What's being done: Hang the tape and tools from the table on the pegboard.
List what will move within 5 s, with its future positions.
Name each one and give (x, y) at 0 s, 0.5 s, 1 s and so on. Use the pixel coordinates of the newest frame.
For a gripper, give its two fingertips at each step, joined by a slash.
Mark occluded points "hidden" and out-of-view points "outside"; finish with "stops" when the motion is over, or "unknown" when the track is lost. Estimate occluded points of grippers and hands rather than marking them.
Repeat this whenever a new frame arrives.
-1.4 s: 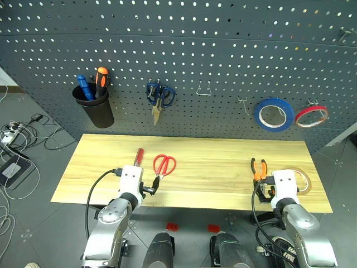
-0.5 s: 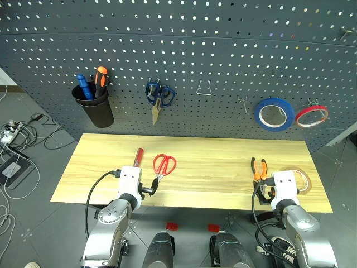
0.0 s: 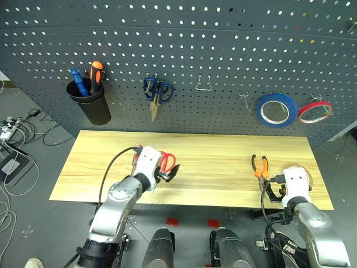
yellow tape roll: (296, 178) (296, 171) (296, 164) (296, 159) (297, 160) (298, 160) (287, 146) (269, 122) (255, 105) (249, 105) (242, 104)
orange-handled pliers: (261, 172) (260, 166) (259, 161) (258, 156) (259, 156) (259, 157) (259, 160) (259, 165) (260, 169) stops
red scissors: (162, 167) (158, 164) (154, 161) (151, 158) (151, 158) (152, 158) (154, 159) (157, 161) (160, 163) stops
red-handled screwdriver: (135, 164) (130, 161) (125, 159) (120, 157) (121, 157) (121, 157) (124, 158) (129, 159) (132, 160) stops
left gripper: (148, 157)/(180, 164) (186, 153)/(208, 168) (224, 150)/(235, 171) (255, 148)/(258, 174) (257, 146)/(260, 171) (258, 147)/(261, 174) (241, 137)/(249, 161) (219, 122)/(234, 142) (207, 113)/(226, 133) (207, 125)/(223, 146) (206, 137)/(220, 159)
right gripper: (264, 181)/(301, 181) (266, 174)/(303, 175) (269, 168)/(305, 168) (272, 162)/(307, 162) (277, 160)/(296, 162) (281, 160)/(289, 162) (270, 150)/(276, 150) (250, 133)/(256, 130) (237, 124)/(246, 118) (241, 141)/(260, 137) (245, 158)/(274, 156)

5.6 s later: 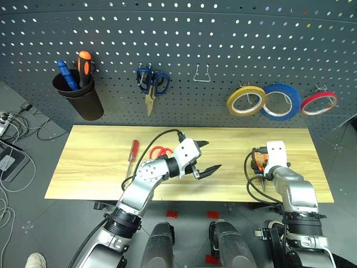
yellow tape roll: (247, 100) (250, 96) (250, 95) (247, 94) (249, 101) (253, 106) (253, 106) (254, 106) (252, 106) (251, 106) (254, 100)
orange-handled pliers: (260, 166) (261, 163) (261, 161) (244, 155) (220, 104) (211, 58) (211, 35) (210, 69) (218, 78) (218, 77) (217, 69)
red-handled screwdriver: (132, 160) (131, 158) (130, 157) (129, 157) (134, 159) (138, 159) (138, 159) (139, 159) (139, 159) (139, 159) (137, 156)
left gripper: (209, 142)/(221, 165) (211, 145)/(223, 167) (215, 146)/(227, 170) (207, 151)/(220, 174) (186, 136)/(206, 152) (179, 114)/(202, 127) (184, 98)/(206, 111) (186, 97)/(209, 111) (185, 101)/(209, 114) (163, 141)/(193, 144) (151, 155)/(179, 157)
right gripper: (252, 161)/(283, 161) (253, 160)/(282, 159) (255, 159)/(270, 159) (239, 156)/(252, 152) (209, 107)/(230, 96) (196, 60)/(222, 45) (194, 35)/(224, 23) (198, 68)/(221, 59) (204, 88)/(231, 78) (200, 131)/(224, 115) (195, 163)/(210, 141)

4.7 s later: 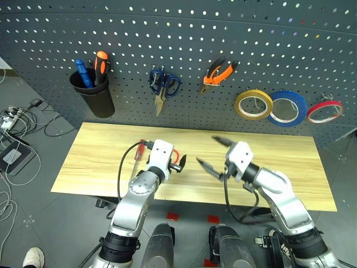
yellow tape roll: (253, 104) (255, 96) (256, 88) (259, 87) (257, 93) (251, 104) (252, 107) (253, 108) (253, 106) (255, 100) (258, 91)
orange-handled pliers: (218, 75) (217, 65) (217, 55) (217, 54) (218, 60) (217, 74) (219, 77) (219, 79) (219, 77) (220, 69) (221, 57)
red scissors: (166, 164) (164, 159) (162, 154) (163, 150) (165, 139) (163, 122) (160, 104) (162, 107) (163, 100) (161, 88) (154, 77)
red-handled screwdriver: (139, 158) (135, 154) (132, 150) (131, 149) (131, 150) hidden hidden hidden hidden (137, 156) (134, 152)
left gripper: (153, 152)/(186, 154) (150, 157)/(175, 159) (147, 162)/(163, 165) (152, 160)/(161, 162) (156, 148)/(162, 150) (155, 128)/(162, 132) (151, 113)/(159, 116) (155, 114)/(162, 117) (133, 136)/(154, 138) (116, 149)/(147, 151) (122, 146)/(143, 147)
right gripper: (196, 158)/(212, 137) (194, 166)/(208, 144) (192, 175)/(204, 151) (194, 168)/(206, 145) (198, 157)/(212, 133) (201, 142)/(219, 118) (202, 138)/(219, 114) (202, 136)/(221, 112) (197, 152)/(211, 126) (188, 170)/(197, 140) (180, 175)/(188, 145)

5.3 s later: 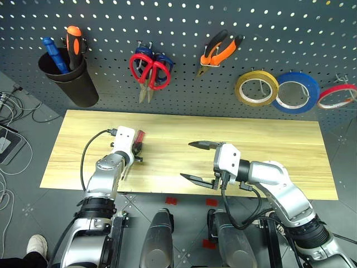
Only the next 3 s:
yellow tape roll: (257, 88) (260, 92) (262, 98) (262, 102) (263, 103) (260, 104) (259, 104)
orange-handled pliers: (219, 54) (222, 58) (227, 63) (231, 67) (229, 69) stops
red scissors: (148, 75) (156, 77) (163, 81) (169, 83) (168, 86) (169, 88) (170, 88)
red-handled screwdriver: (134, 152) hidden hidden hidden (95, 30) hidden hidden
left gripper: (130, 146)/(138, 147) (120, 106)/(127, 107) (105, 55)/(113, 56) (94, 8)/(103, 9) (92, 31)/(100, 32) (77, 28)/(111, 30) (79, 31)/(126, 37)
right gripper: (180, 174)/(188, 144) (179, 152)/(192, 126) (179, 126)/(197, 105) (179, 102)/(201, 84) (184, 104)/(207, 88) (186, 106)/(210, 88) (194, 108)/(217, 88)

